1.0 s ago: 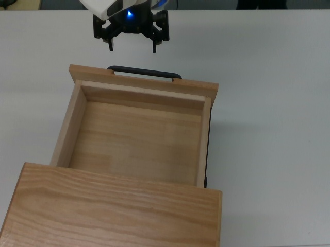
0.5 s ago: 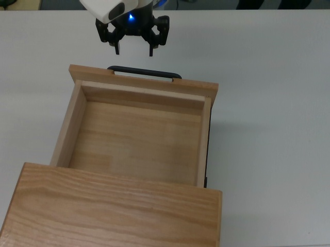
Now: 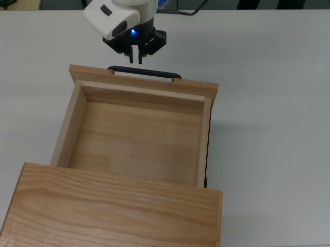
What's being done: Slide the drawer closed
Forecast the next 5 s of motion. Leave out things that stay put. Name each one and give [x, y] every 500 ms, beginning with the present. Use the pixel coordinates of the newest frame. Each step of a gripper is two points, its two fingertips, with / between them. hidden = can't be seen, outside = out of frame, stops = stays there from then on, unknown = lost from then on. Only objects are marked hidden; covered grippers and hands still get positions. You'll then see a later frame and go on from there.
wooden drawer with black handle: [138, 131] [138, 131] [136, 143] [130, 171] [126, 196] [125, 197] [122, 212] [121, 219] [118, 234] [116, 238] [116, 239]
gripper: [132, 61]/[141, 61] [138, 74]/[139, 75] [139, 94]/[139, 94] [133, 122]/[133, 122] [127, 144]/[127, 144] [121, 144]/[121, 144] [109, 140]/[109, 140] [109, 147]/[109, 147] [109, 165]/[109, 165] [105, 166]/[105, 166] [106, 125]/[106, 125]

